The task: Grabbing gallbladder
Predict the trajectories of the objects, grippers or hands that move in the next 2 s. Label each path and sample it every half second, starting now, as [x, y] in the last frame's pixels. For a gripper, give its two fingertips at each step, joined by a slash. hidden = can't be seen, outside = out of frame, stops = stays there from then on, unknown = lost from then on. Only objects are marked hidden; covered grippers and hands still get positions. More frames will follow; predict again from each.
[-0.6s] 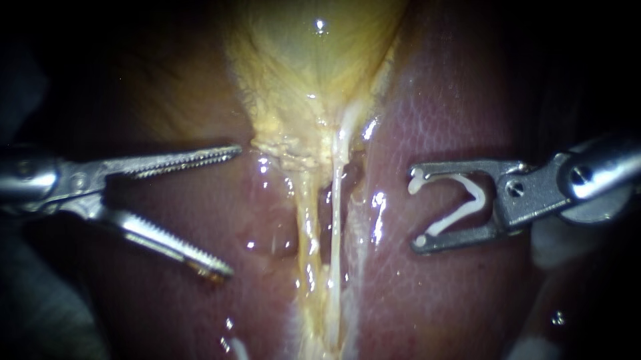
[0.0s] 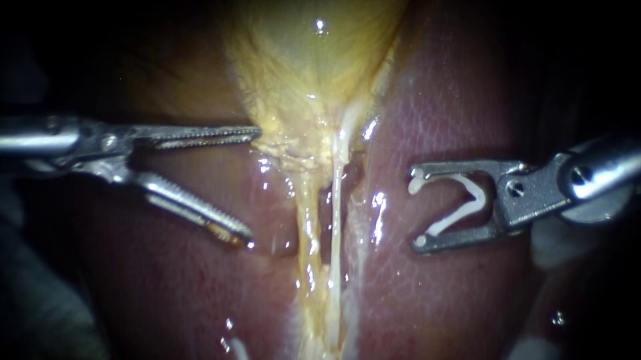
left gripper: [259, 132]/[251, 240] [291, 120]/[283, 209] [301, 146]/[300, 174] [301, 139]/[298, 153] [290, 120]/[286, 134]

